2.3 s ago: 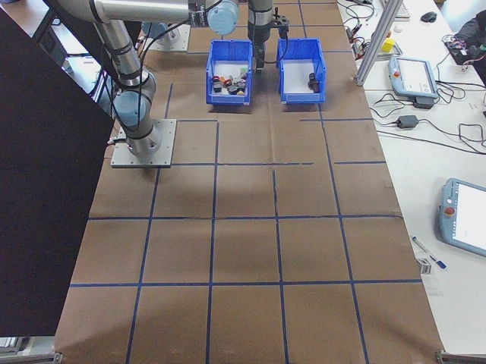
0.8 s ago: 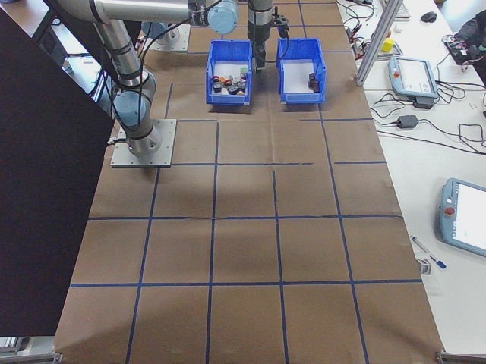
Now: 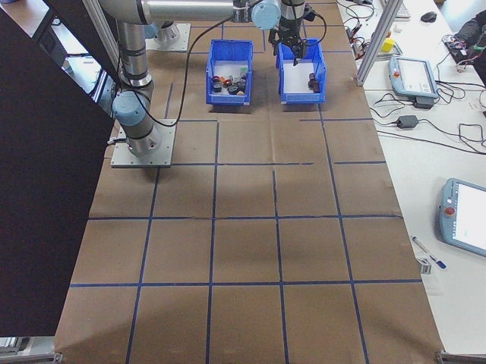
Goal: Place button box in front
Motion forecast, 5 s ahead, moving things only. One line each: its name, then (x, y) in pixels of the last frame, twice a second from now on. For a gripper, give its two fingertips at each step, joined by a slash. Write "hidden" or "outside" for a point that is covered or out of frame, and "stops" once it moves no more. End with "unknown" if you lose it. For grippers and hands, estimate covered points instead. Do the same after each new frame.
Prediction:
blue bin with colored buttons: (229, 74) (229, 74) (229, 74) (229, 74) (230, 73) (230, 71) (232, 69) (249, 57) (267, 45) (285, 50) (303, 59)
blue bin with black parts: (301, 72) (301, 72) (301, 72) (301, 72) (302, 71) (303, 69) (305, 68) (319, 83) (333, 98) (318, 110) (296, 122)
left gripper: outside outside (200, 37)/(221, 40) (197, 51)/(217, 53) (199, 56)/(215, 57) (204, 56)/(214, 57) (210, 55)/(214, 56) (229, 41)/(233, 42) (248, 27)/(251, 28) (265, 34)/(269, 35) (282, 46)/(286, 46)
right gripper: (275, 55)/(295, 64) (278, 48)/(300, 55) (279, 46)/(302, 49) (277, 52)/(298, 54) (278, 54)/(294, 55) (281, 53)/(290, 54) (284, 54)/(288, 55) (295, 69)/(300, 69) (307, 83)/(311, 84) (292, 94)/(296, 95) (270, 104)/(274, 105)

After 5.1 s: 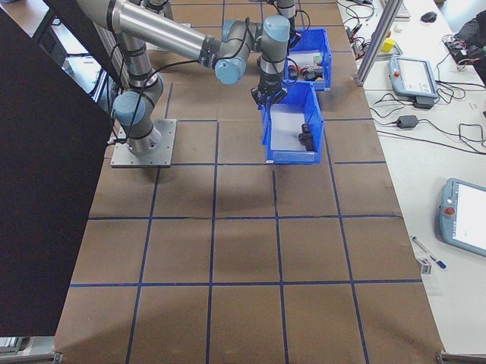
blue bin with colored buttons: (307, 61) (306, 66) (305, 71) stops
blue bin with black parts: (292, 124) (286, 124) (281, 124) (277, 123) (273, 122) (260, 109) (247, 96) (243, 89) (241, 83) (239, 78) (238, 78)
left gripper: (286, 48)/(289, 49) (285, 53)/(289, 54) (284, 58)/(288, 59) (281, 58)/(290, 59) (278, 55)/(294, 57) outside outside outside outside outside outside
right gripper: (266, 106)/(270, 107) (260, 107)/(265, 107) (254, 107)/(259, 108) (250, 107)/(255, 107) (246, 106)/(251, 106) (235, 92)/(239, 93) (223, 79)/(227, 80) (219, 72)/(224, 73) (217, 67)/(222, 68) (216, 62)/(220, 63) (218, 60)/(229, 62)

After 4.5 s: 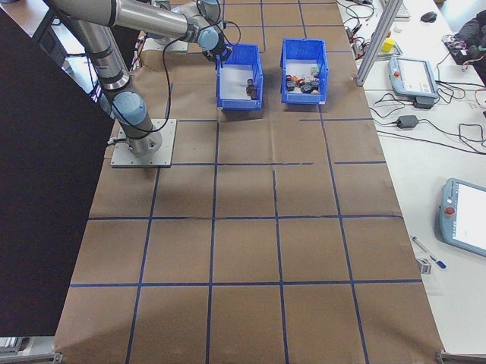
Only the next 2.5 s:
right gripper: (216, 62)/(220, 63) (218, 60)/(230, 62) (220, 58)/(240, 62) (233, 59)/(248, 65) (249, 60)/(257, 71) (263, 61)/(264, 75)

